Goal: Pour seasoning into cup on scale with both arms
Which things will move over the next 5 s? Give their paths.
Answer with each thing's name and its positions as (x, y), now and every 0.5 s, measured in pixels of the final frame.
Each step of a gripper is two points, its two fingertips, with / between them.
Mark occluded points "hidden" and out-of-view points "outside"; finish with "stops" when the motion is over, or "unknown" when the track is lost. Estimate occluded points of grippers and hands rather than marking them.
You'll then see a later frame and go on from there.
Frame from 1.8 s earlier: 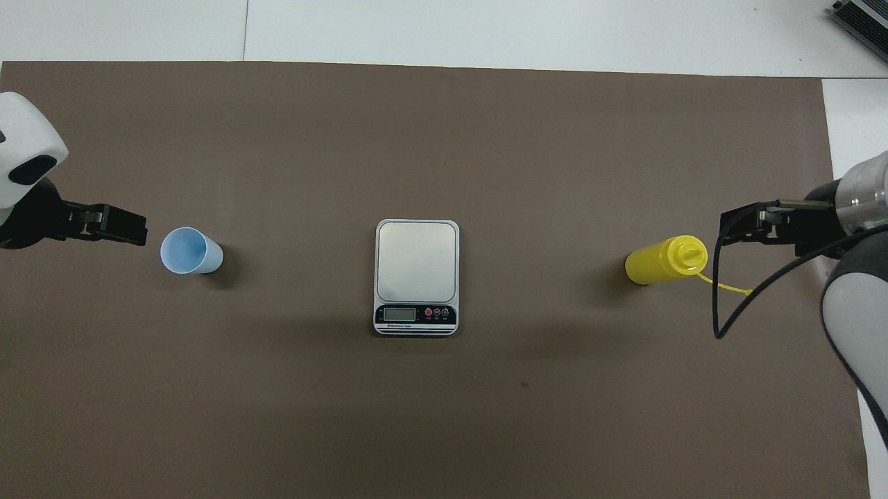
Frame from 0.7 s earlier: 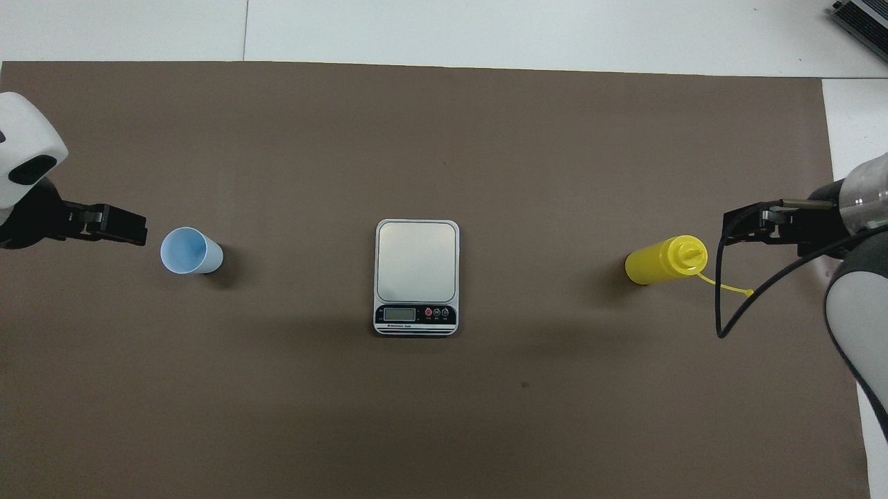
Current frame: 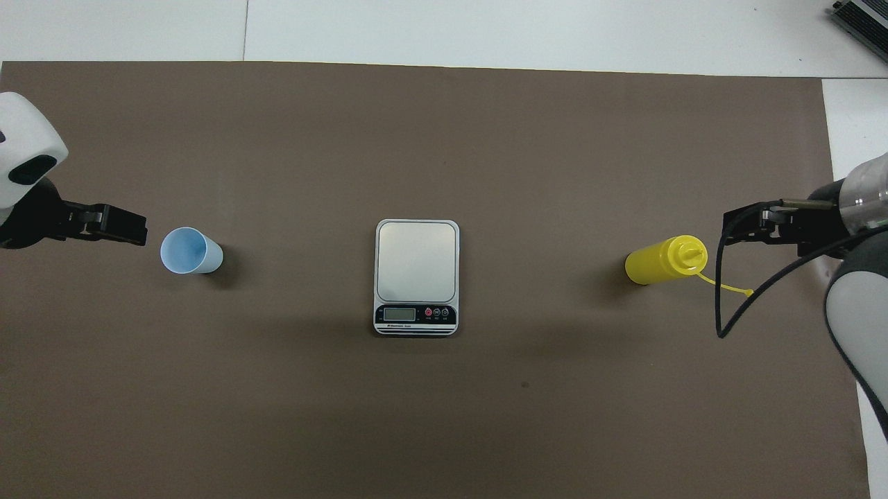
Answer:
robot's left gripper: (137, 234)/(61, 230) (137, 234)/(61, 230) (137, 234)/(61, 230) (137, 234)/(61, 230) (141, 235)/(66, 230) (147, 235)/(73, 231) (142, 242)/(68, 238) (137, 243)/(61, 239) (142, 251)/(67, 248) (119, 241)/(48, 244) (149, 255)/(89, 264)

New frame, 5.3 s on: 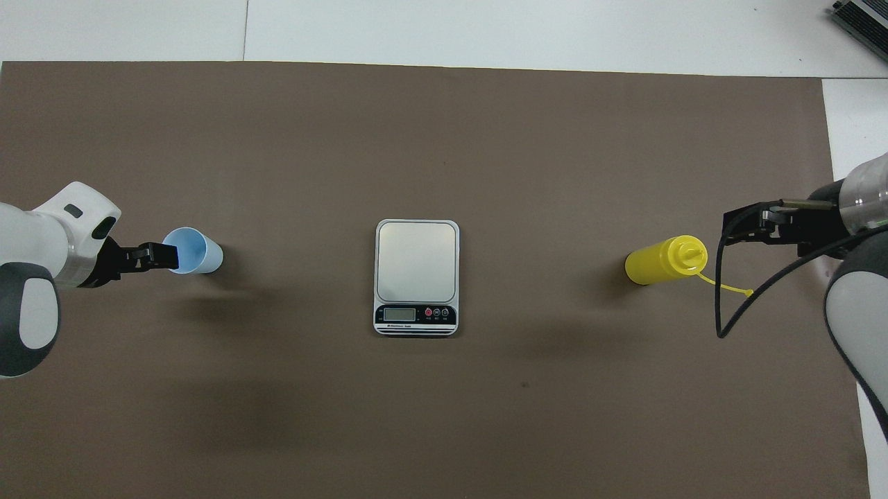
blue plastic cup: (191, 251) (192, 251) (192, 251) (194, 241) (197, 217) (302, 205) (389, 224) (418, 238) stops
robot's left gripper: (170, 259)/(115, 270) (177, 248)/(125, 261) (192, 248)/(145, 261) (180, 254)/(172, 256) (170, 222)/(168, 223) (285, 207)/(283, 207) (390, 228)/(388, 229) (401, 244)/(399, 244) (401, 247)/(399, 248) (391, 219)/(348, 230) (287, 200)/(226, 210)
robot's right gripper: (799, 247)/(728, 236) (799, 247)/(728, 236) (799, 247)/(728, 236) (799, 247)/(728, 236) (799, 247)/(728, 236) (799, 247)/(728, 236) (799, 247)/(728, 236) (799, 247)/(728, 236) (799, 250)/(727, 240) (819, 259)/(745, 247) (789, 221)/(728, 201)

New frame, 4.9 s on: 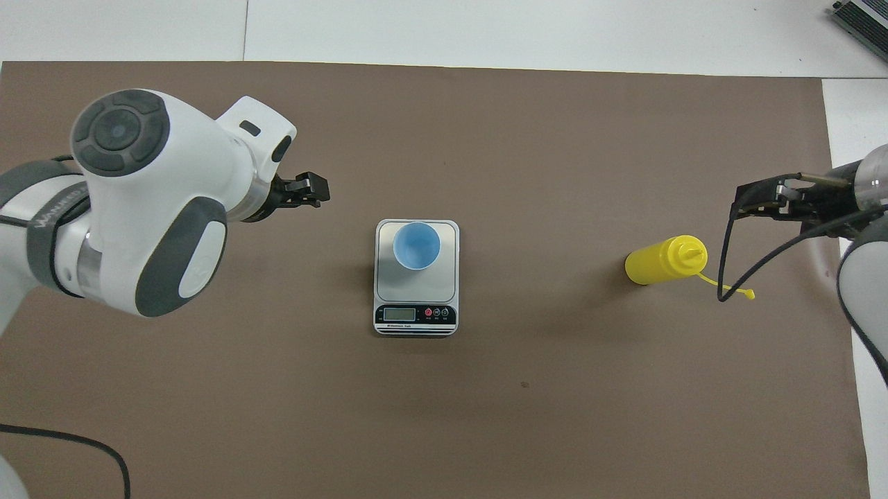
yellow squeeze bottle: (666, 259) (666, 259) (666, 259) (666, 259) (665, 259) (663, 258) (635, 244) (548, 221) (496, 224) (510, 202) (501, 185)
robot's left gripper: (316, 198)/(258, 211) (207, 212)/(139, 214) (142, 228)/(66, 228) (147, 231)/(70, 229) (138, 229)/(62, 230) (133, 237)/(55, 237) stops
robot's right gripper: (808, 230)/(740, 213) (763, 195)/(713, 168) (743, 245)/(705, 206) (711, 266)/(683, 220) (688, 277)/(667, 230) (675, 282)/(655, 235) (650, 269)/(637, 236) (548, 244)/(542, 215) (505, 245)/(499, 216) (509, 219)/(497, 191) (494, 210)/(478, 183)

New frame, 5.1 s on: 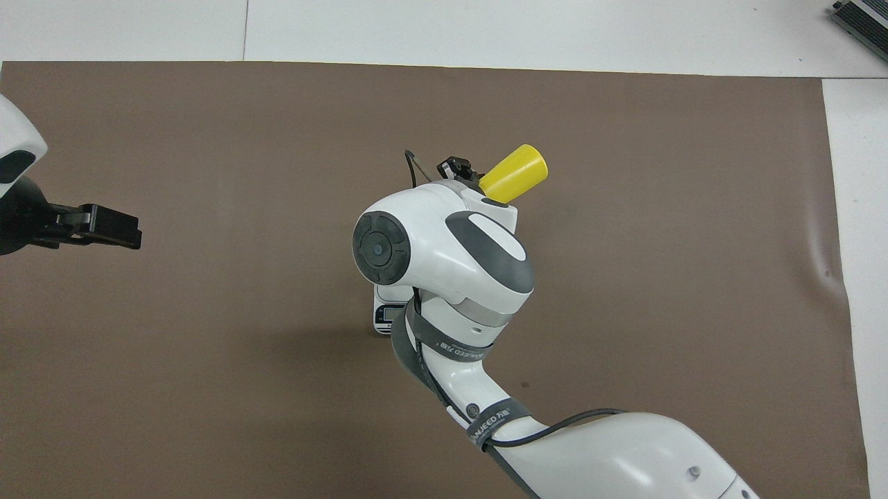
yellow squeeze bottle: (499, 183) (490, 169) (480, 174) (483, 174) (507, 163) (548, 157) (599, 166) (664, 209) (684, 251) (684, 262) (684, 265)
robot's right gripper: (498, 205)/(481, 178) (489, 190)/(468, 165) (481, 189)/(458, 168) (481, 191)/(457, 170) (501, 182)/(484, 153) (565, 172)/(566, 137) (592, 184)/(596, 150) (652, 230)/(649, 197) (673, 273)/(668, 242) (686, 287)/(678, 235) (752, 281)/(729, 230)

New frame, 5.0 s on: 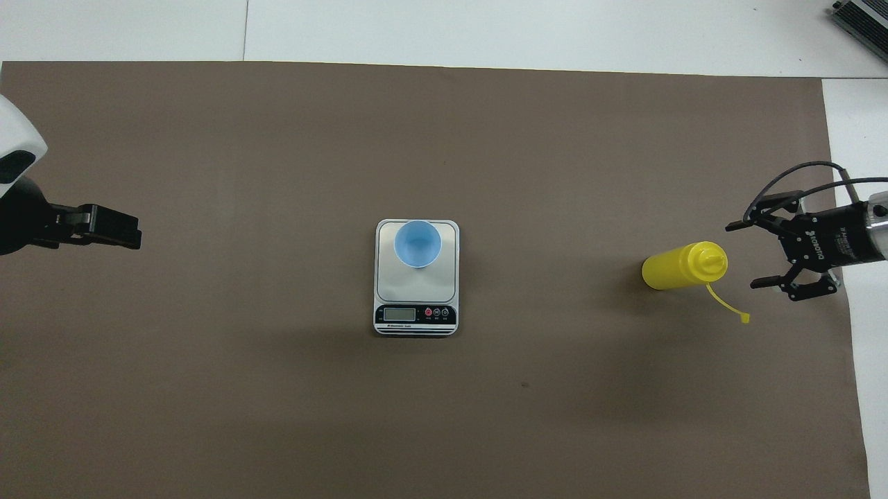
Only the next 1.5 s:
robot's right gripper: (752, 281)/(729, 230) (780, 261)/(726, 233) (791, 241)/(721, 231) (784, 238)/(713, 230)

